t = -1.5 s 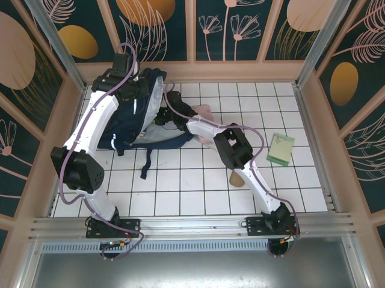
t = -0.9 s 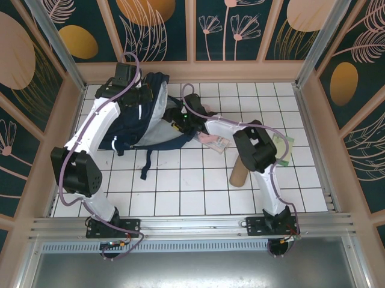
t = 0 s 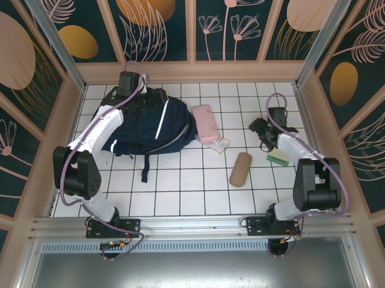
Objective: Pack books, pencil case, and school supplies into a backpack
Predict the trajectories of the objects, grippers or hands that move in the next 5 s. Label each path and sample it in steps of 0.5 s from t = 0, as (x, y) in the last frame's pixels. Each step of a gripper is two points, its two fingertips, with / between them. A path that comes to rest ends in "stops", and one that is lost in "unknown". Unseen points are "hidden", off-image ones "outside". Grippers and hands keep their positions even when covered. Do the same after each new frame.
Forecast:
green notebook: (280, 149) (272, 147) (263, 146) (256, 144) (255, 144) (252, 142) (248, 138) (245, 134) (244, 130) (247, 131) (250, 132)
robot's left gripper: (143, 99)/(156, 94) (177, 104)/(190, 101) (180, 101)/(193, 98) (191, 104)/(202, 102) (219, 114)/(228, 114) (229, 130)/(237, 130) (227, 127)/(230, 127) (226, 126)/(229, 126) (225, 125)/(228, 125) (229, 128)/(232, 128) (230, 131)/(234, 131)
robot's right gripper: (255, 127)/(268, 137) (287, 138)/(299, 152) (269, 126)/(281, 136) (245, 120)/(258, 128) (268, 139)/(279, 149) (258, 142)/(269, 151) (254, 139)/(261, 147) (258, 133)/(262, 139) (257, 133)/(259, 137) (248, 129)/(251, 132) (255, 130)/(257, 133)

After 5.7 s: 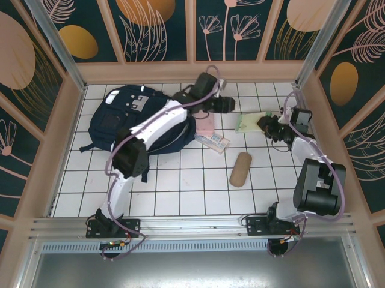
green notebook: (253, 122) (233, 118) (233, 118) (214, 116) (189, 116) (165, 115) (152, 115) hidden hidden hidden hidden
robot's left gripper: (213, 99)/(226, 99) (163, 107)/(177, 109) (161, 115)/(167, 117) (160, 107)/(161, 107) (142, 87)/(143, 87) (138, 84)/(138, 84) (137, 84)/(138, 84) (138, 84)/(139, 84) (140, 85)/(140, 85) stops
robot's right gripper: (258, 122)/(259, 124) (239, 117)/(241, 118) (238, 117)/(240, 119) (219, 114)/(220, 116) (188, 108)/(189, 109) (154, 107)/(155, 108) (156, 111)/(164, 116) (159, 112)/(167, 115) (153, 115)/(159, 116) (162, 112)/(171, 116) (165, 106)/(170, 113)

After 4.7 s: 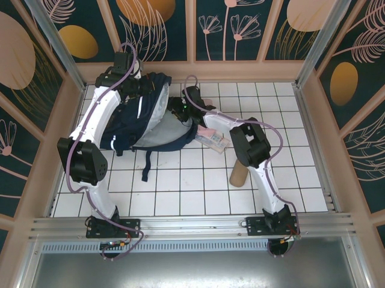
robot's right gripper: (166, 104)/(173, 110) (164, 104)/(168, 110) (164, 108)/(164, 108) (163, 115)/(163, 115) (162, 113)/(165, 120) (164, 108)/(166, 114) (165, 106)/(166, 108) (147, 115)/(148, 117) (136, 113)/(140, 117) (146, 118)/(154, 124) (164, 117)/(174, 121)

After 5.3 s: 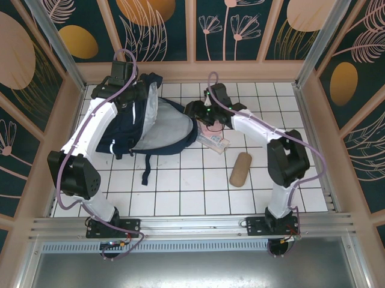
pink pencil case: (208, 118) (208, 118) (208, 118) (207, 118) (205, 117) (204, 115) (209, 115) (210, 117) (197, 116) (179, 113) (160, 116)
robot's left gripper: (129, 89)/(130, 88) (132, 94)/(139, 92) (169, 104)/(175, 103) (187, 114)/(191, 113) (187, 116)/(189, 115) (186, 115)/(189, 115) (168, 105)/(175, 105) (154, 119)/(165, 122) (156, 115)/(157, 115) (135, 93)/(135, 93) (135, 92)/(136, 92)
robot's right gripper: (187, 111)/(197, 115) (218, 111)/(230, 116) (214, 115)/(223, 119) (210, 114)/(219, 119) (208, 114)/(214, 119) (207, 114)/(209, 116) (212, 114)/(214, 116) (215, 117)/(217, 119) (210, 114)/(212, 116) (187, 109)/(189, 112) (157, 118)/(159, 121)

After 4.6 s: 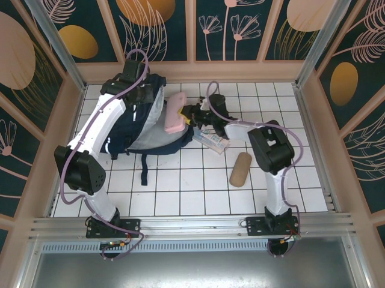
pink pencil case: (176, 113) (157, 117) (153, 120) (156, 121) (156, 121) hidden hidden hidden hidden hidden hidden
robot's left gripper: (134, 92)/(134, 92) (135, 93)/(136, 93) (134, 94)/(135, 94) (136, 97)/(136, 97) (140, 105)/(141, 104) (144, 114)/(152, 112) (182, 135)/(188, 133) (187, 144)/(191, 143) stops
robot's right gripper: (180, 111)/(182, 114) (153, 116)/(155, 119) (150, 114)/(158, 120) (169, 111)/(179, 117) (193, 121)/(204, 126) (216, 134)/(226, 138) (216, 136)/(225, 138) (211, 141)/(218, 143) (212, 138)/(219, 140) (208, 140)/(214, 142) (208, 142)/(209, 143)

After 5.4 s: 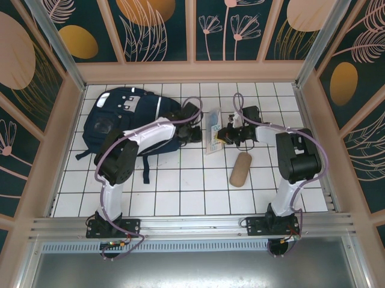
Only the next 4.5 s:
clear stationery packet: (214, 131) (214, 128) (214, 127) (199, 117) (171, 111) (163, 117) (161, 117) (153, 120) stops
robot's left gripper: (187, 133)/(192, 133) (159, 106)/(167, 106) (158, 114)/(159, 114) (144, 96)/(144, 96) (135, 92)/(136, 92) (136, 93)/(136, 93) (136, 93)/(137, 93) (136, 93)/(137, 93) (129, 92)/(129, 92) (128, 92)/(129, 92)
robot's right gripper: (216, 137)/(217, 137) (217, 134)/(217, 134) (216, 132)/(217, 132) (202, 123)/(202, 123) (168, 118)/(168, 118) (162, 122)/(162, 122) (166, 122)/(167, 122) (149, 126)/(149, 126) (147, 123)/(154, 127) (157, 124)/(165, 128)

